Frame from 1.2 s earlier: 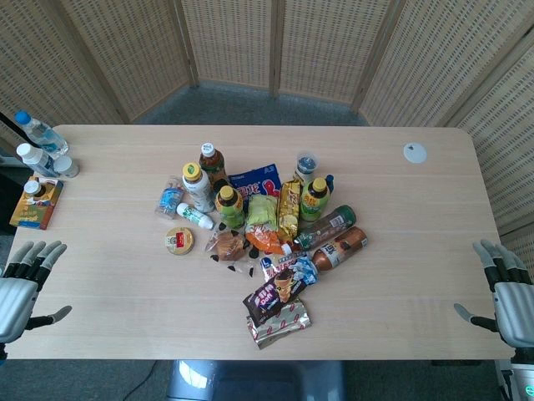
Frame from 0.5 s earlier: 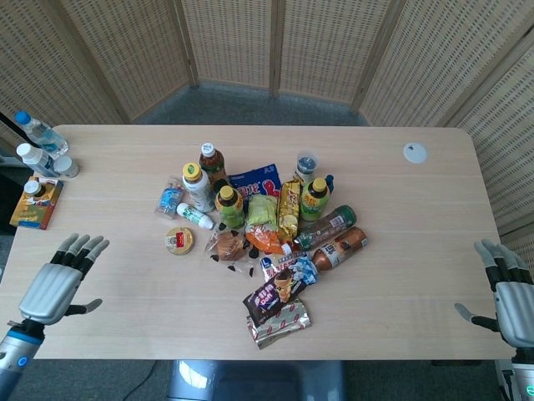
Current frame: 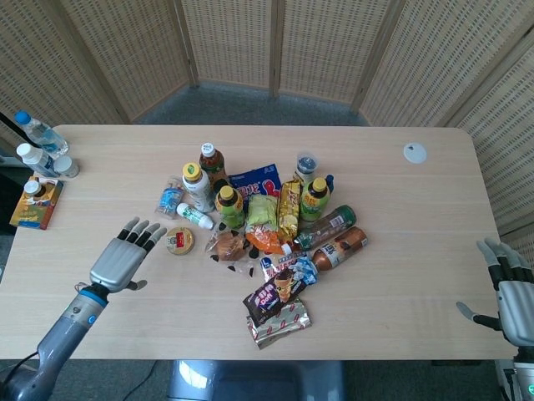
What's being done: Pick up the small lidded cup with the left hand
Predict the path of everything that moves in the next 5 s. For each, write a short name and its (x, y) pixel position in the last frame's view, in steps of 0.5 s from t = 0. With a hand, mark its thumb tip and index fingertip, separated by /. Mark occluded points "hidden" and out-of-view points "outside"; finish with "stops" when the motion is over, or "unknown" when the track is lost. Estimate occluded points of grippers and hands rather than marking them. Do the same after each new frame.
small round cup with yellow and red lid: (179, 241) (179, 241) (179, 241) (182, 242) (177, 250) (176, 251) hidden hidden (166, 260) stops
left robot hand: (146, 282)/(165, 230) (160, 277)/(181, 229) (168, 276)/(188, 231) (171, 277)/(191, 233) (156, 290)/(179, 245) (173, 274)/(196, 230) (180, 277)/(201, 235) (170, 284)/(190, 245) (158, 285)/(179, 241) (160, 279)/(181, 236) (163, 277)/(178, 244)
right robot hand: (456, 302)/(477, 241) (460, 301)/(482, 241) (461, 300)/(485, 240) (464, 299)/(488, 238) (464, 299)/(489, 239) (465, 299)/(490, 238) (469, 298)/(496, 238) stops

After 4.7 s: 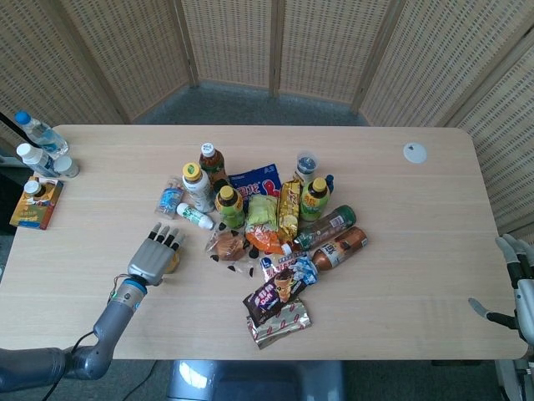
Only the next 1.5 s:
small round cup with yellow and red lid: (166, 260) (163, 262) (164, 256) (168, 245)
left robot hand: (163, 278)/(184, 236) (163, 276)/(176, 246) (164, 271)/(177, 239) (166, 261)/(179, 226)

